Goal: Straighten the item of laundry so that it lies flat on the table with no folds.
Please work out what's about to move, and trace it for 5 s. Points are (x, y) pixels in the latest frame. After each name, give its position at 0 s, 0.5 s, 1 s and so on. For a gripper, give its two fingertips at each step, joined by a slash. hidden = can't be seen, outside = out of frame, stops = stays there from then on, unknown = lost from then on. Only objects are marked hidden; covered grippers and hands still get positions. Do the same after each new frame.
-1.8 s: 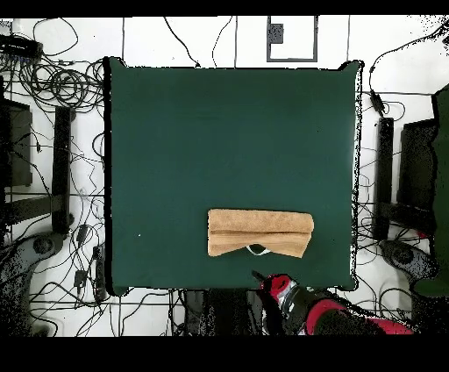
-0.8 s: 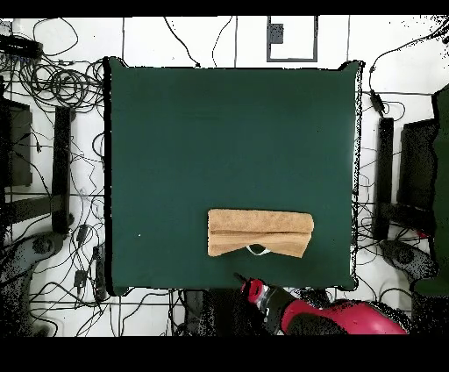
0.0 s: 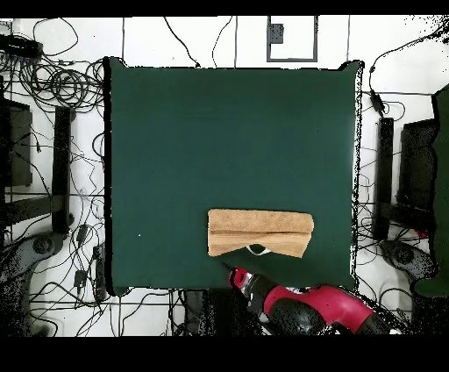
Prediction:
tan towel: (260, 232) (260, 232) (260, 232) (260, 232) (261, 232) (260, 231) (245, 236) (224, 246) (219, 250) stops
gripper: (225, 262)/(234, 265) (222, 252)/(229, 255) (223, 244)/(230, 247) (220, 245)/(229, 247) (228, 244)/(228, 244) (226, 242)/(226, 242) (206, 245)/(206, 245) (187, 258)/(187, 258) (174, 265)/(178, 275) (166, 275)/(170, 284) (178, 270)/(187, 277)

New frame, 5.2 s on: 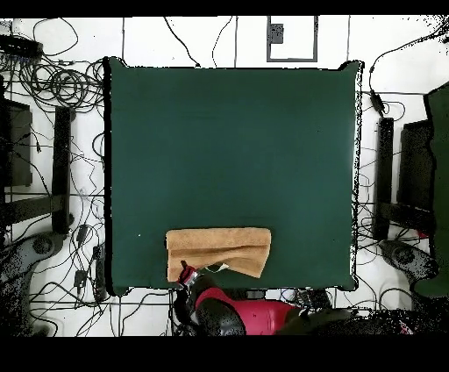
tan towel: (217, 251) (217, 251) (217, 251) (217, 251) (217, 250) (218, 247) (217, 242) (217, 241) (217, 240) (217, 239) (216, 235)
gripper: (188, 262)/(197, 269) (207, 253)/(216, 260) (225, 244)/(233, 251) (236, 235)/(244, 242) (234, 230)/(243, 236) (239, 225)/(248, 231) (243, 219)/(252, 224) (242, 212)/(251, 218) (234, 209)/(242, 213) (233, 207)/(241, 211) (225, 204)/(234, 208)

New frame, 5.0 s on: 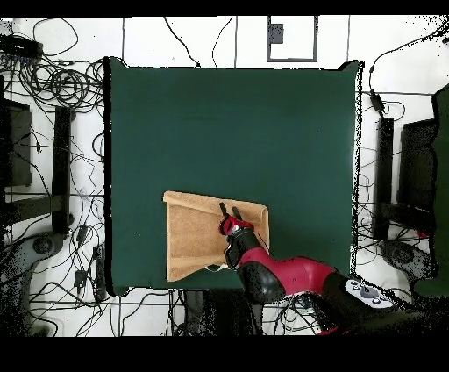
gripper: (225, 204)/(234, 208) (226, 204)/(234, 207) (233, 201)/(242, 204) (244, 204)/(254, 208) (240, 209)/(249, 212) (223, 228)/(233, 232) (207, 241)/(217, 244) (193, 254)/(203, 257) (200, 246)/(211, 250) (222, 238)/(233, 243) (232, 234)/(243, 239)

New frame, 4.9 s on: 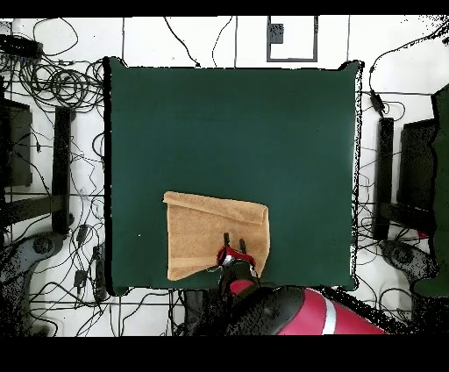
tan towel: (216, 235) (216, 235) (216, 235) (216, 234) (216, 233) (217, 232) (217, 230) (217, 225) stops
gripper: (232, 235)/(242, 239) (241, 228)/(252, 231) (243, 223)/(254, 227) (242, 217)/(252, 220) (242, 214)/(253, 218) (253, 203)/(264, 207) (261, 191)/(272, 195) (265, 185)/(277, 188) (261, 188)/(272, 191) (251, 216)/(260, 222) (234, 232)/(243, 237)

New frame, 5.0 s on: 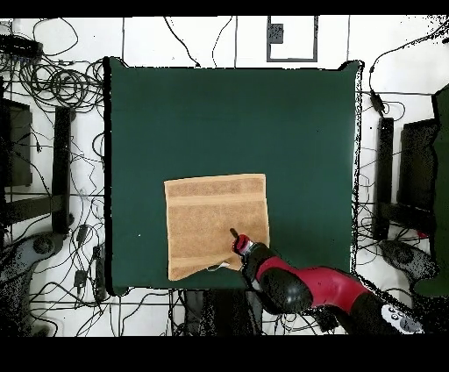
gripper: (236, 230)/(244, 236) (224, 242)/(233, 248) (214, 274)/(223, 280) (215, 285)/(226, 288) (213, 262)/(226, 263) (229, 254)/(241, 254) (251, 261)/(263, 262) (260, 258)/(271, 260) (254, 259)/(267, 259) (261, 243)/(265, 243) (270, 243)/(270, 243)

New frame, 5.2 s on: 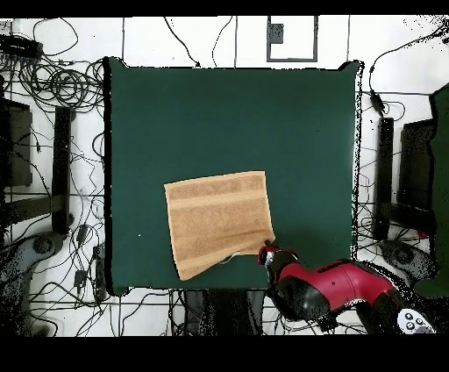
tan towel: (219, 220) (219, 225) (215, 231) (214, 234) (215, 235) (216, 236) (216, 236) (216, 236) (216, 236) (217, 238) (224, 240)
gripper: (270, 242)/(270, 242) (260, 260)/(260, 260) (248, 275)/(248, 275) (246, 281)/(246, 281) (250, 283)/(250, 283) (253, 279)/(253, 279) (253, 280)/(253, 280) (254, 280)/(254, 280) (255, 277)/(255, 277) (258, 281)/(258, 281) (270, 273)/(270, 273)

